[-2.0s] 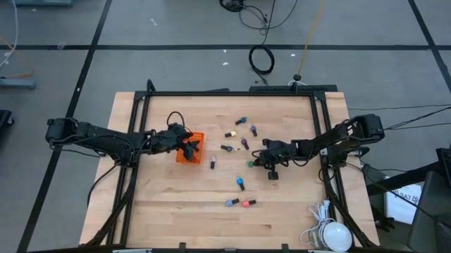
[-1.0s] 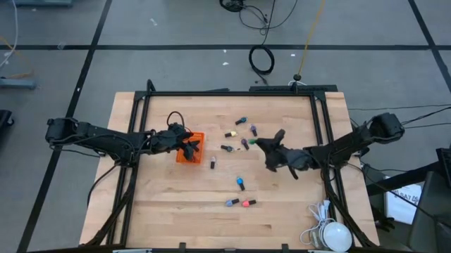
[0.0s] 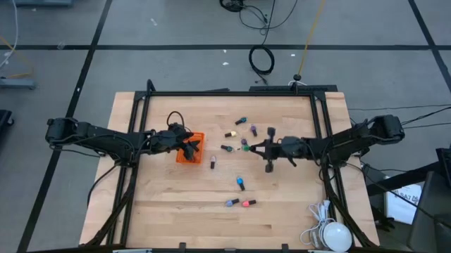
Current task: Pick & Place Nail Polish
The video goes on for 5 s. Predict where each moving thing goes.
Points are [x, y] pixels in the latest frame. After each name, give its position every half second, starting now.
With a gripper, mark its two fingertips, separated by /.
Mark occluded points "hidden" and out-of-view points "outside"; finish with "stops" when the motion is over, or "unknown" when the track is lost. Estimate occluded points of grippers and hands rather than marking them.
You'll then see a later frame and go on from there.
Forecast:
green nail polish bottle: [249, 148] [249, 167] [251, 159] [253, 151] [254, 143] [254, 144] [253, 144] [253, 144] [254, 144] [240, 144] [223, 143]
robot's left gripper: [195, 134]/[200, 141] [195, 134]/[201, 141] [196, 134]/[201, 140] [204, 133]/[208, 139] [225, 139]/[229, 145] [246, 142]/[250, 148] [253, 142]/[257, 148] [253, 143]/[257, 148] [255, 145]/[255, 146] [241, 139]/[242, 141] [224, 142]/[225, 144]
robot's right gripper: [250, 149]/[250, 147] [251, 169]/[250, 166] [270, 184]/[267, 182] [250, 167]/[250, 164] [255, 144]/[255, 142] [255, 144]/[255, 142] [254, 145]/[254, 143] [254, 145]/[254, 143] [254, 146]/[255, 141] [256, 143]/[260, 134] [257, 142]/[260, 134]

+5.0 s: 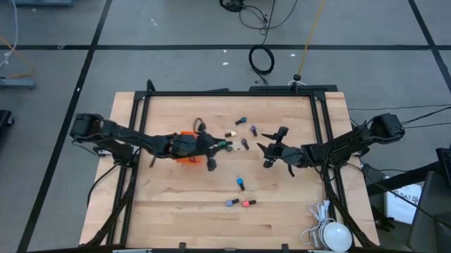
green nail polish bottle: [225, 143] [195, 136] [187, 136] [188, 138] [189, 141] [188, 140] [188, 142] [189, 147] stops
robot's left gripper: [226, 142]/[227, 144] [194, 133]/[194, 135] [182, 166]/[181, 168] [193, 154]/[192, 156] [191, 142]/[192, 144] [189, 142]/[191, 143] [189, 140]/[191, 142] [187, 136]/[191, 142] stops
robot's right gripper: [257, 142]/[260, 134] [257, 141]/[261, 133] [257, 141]/[261, 132] [257, 141]/[261, 132] [257, 141]/[261, 132] [257, 140]/[261, 132] [257, 140]/[261, 132] [257, 140]/[261, 132] [252, 161]/[252, 152] [255, 192]/[253, 182] [252, 210]/[250, 200]

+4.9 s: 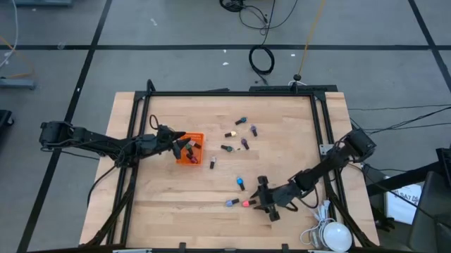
coral pink nail polish bottle: [249, 203] [248, 203] [248, 200] [245, 164] [245, 156] [254, 163] [269, 181] [270, 186] [256, 170] [243, 156] [243, 155]
robot's left gripper: [187, 133]/[191, 139] [187, 133]/[191, 138] [187, 132]/[191, 138] [187, 133]/[191, 138] [187, 133]/[191, 138] [187, 133]/[191, 138] [187, 134]/[191, 138] [187, 134]/[191, 139] [192, 145]/[194, 150] [199, 149]/[200, 155] [225, 149]/[228, 156]
robot's right gripper: [252, 209]/[250, 200] [253, 204]/[251, 199] [251, 201]/[250, 199] [249, 162]/[249, 160] [242, 155]/[242, 153] [259, 164]/[258, 162] [273, 185]/[270, 183] [272, 192]/[270, 190] [244, 167]/[244, 164] [246, 154]/[247, 152] [247, 155]/[247, 153]

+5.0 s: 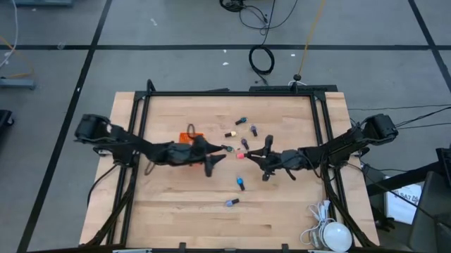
coral pink nail polish bottle: [243, 155] [244, 155] [245, 155] [245, 155] [245, 155] [241, 153] [221, 145] [196, 146] [192, 150] stops
robot's left gripper: [224, 149]/[227, 155] [235, 150]/[238, 156] [245, 152]/[249, 157] [248, 152]/[252, 158] [248, 152]/[251, 158] [249, 155]/[250, 156] [224, 142]/[225, 143] [199, 149]/[200, 151] [195, 150]/[197, 151] [195, 152]/[197, 154] [193, 148]/[199, 152]
robot's right gripper: [247, 155]/[247, 153] [248, 154]/[248, 152] [247, 154]/[248, 152] [248, 155]/[248, 153] [248, 155]/[248, 153] [247, 156]/[248, 152] [248, 153]/[250, 145] [253, 149]/[255, 142] stops

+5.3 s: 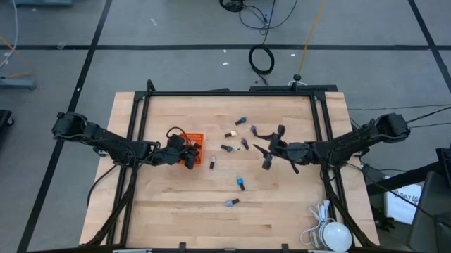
purple nail polish bottle: [254, 131] [254, 131] [254, 131] [254, 131] [252, 132] [252, 134] [251, 138] [249, 146] [248, 154] [248, 152] [248, 150]
robot's left gripper: [194, 147]/[200, 152] [194, 147]/[200, 152] [201, 144]/[206, 150] [204, 142]/[208, 149] [204, 142]/[208, 149] [204, 142]/[208, 150] [203, 143]/[207, 150] [202, 142]/[207, 149] [202, 142]/[207, 148] [202, 141]/[206, 147] [216, 146]/[220, 151]
robot's right gripper: [253, 143]/[256, 136] [253, 135]/[258, 130] [252, 135]/[256, 130] [252, 134]/[256, 130] [252, 135]/[254, 133] [251, 137]/[252, 135] [250, 139]/[251, 137] [248, 152]/[248, 150] [247, 156]/[247, 154] [249, 151]/[249, 149] [249, 151]/[249, 149]

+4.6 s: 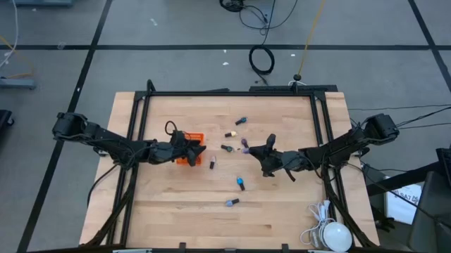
purple nail polish bottle: [249, 150] [248, 150] [259, 175] [271, 200] [255, 174] [255, 159] [255, 157] [254, 157] [252, 155] [241, 148] [229, 141]
robot's left gripper: [202, 142]/[207, 146] [221, 146]/[225, 152] [230, 146]/[234, 154] [230, 139]/[235, 147] [231, 138]/[236, 145] [238, 148]/[241, 154] [250, 153]/[254, 159] [256, 158]/[259, 164] [257, 158]/[257, 160] [254, 154]/[255, 156] [230, 141]/[231, 143]
robot's right gripper: [249, 151]/[249, 149] [249, 151]/[249, 149] [250, 175]/[250, 173] [272, 201]/[270, 199] [252, 172]/[252, 170] [254, 160]/[254, 158] [254, 160]/[255, 158] [255, 158]/[255, 156] [255, 158]/[255, 156] [255, 162]/[257, 152] [264, 156]/[267, 147]

